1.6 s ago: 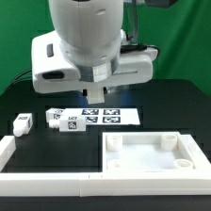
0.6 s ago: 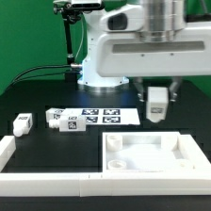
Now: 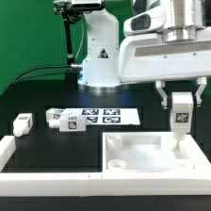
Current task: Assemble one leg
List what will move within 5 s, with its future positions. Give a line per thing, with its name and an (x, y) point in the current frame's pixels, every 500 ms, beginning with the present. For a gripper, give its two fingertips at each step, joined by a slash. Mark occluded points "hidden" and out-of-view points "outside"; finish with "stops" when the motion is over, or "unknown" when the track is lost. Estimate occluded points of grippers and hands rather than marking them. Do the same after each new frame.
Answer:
white table leg with tags: (182, 115) (183, 122) (183, 128) (183, 137) (185, 142) (185, 144) stops
gripper: (173, 107)/(191, 106) (168, 110)/(186, 109) (175, 117)/(193, 116) (175, 127)/(193, 126) (178, 133)/(195, 132) (177, 135)/(195, 134) (165, 137)/(200, 135) (159, 133)/(200, 133) (157, 132)/(199, 132) (165, 131)/(191, 133) (170, 131)/(186, 135)

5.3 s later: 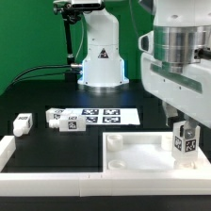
white table leg with tags: (186, 144) (184, 145) (181, 145) (182, 145) (185, 145) stops
gripper: (175, 128)/(185, 135) (184, 127)/(187, 133) (178, 128)/(209, 138) (166, 134)/(207, 138) (177, 137)/(201, 140) (178, 137)/(193, 141) (182, 137)/(188, 142) (174, 132)/(204, 141) (168, 136)/(208, 139) (170, 136)/(202, 137) (178, 135)/(193, 139)

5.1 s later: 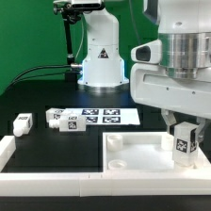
gripper: (178, 134)/(192, 139) (181, 134)/(186, 141) (174, 132)/(207, 141) (169, 135)/(208, 140) (172, 138)/(199, 141) (178, 138)/(192, 143) (185, 137)/(187, 144) (174, 135)/(199, 146) (172, 136)/(209, 143) (170, 142)/(202, 143) (176, 141)/(193, 144)

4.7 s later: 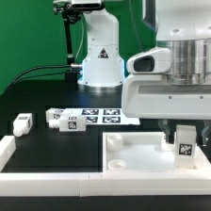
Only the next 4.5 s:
gripper: (174, 142)/(198, 143) (176, 140)/(189, 145) (182, 139)/(185, 146) (173, 138)/(203, 147) (166, 140)/(205, 144) (168, 142)/(200, 141) (176, 141)/(193, 143) (180, 139)/(189, 145) (185, 138)/(186, 146) (185, 138)/(182, 145)

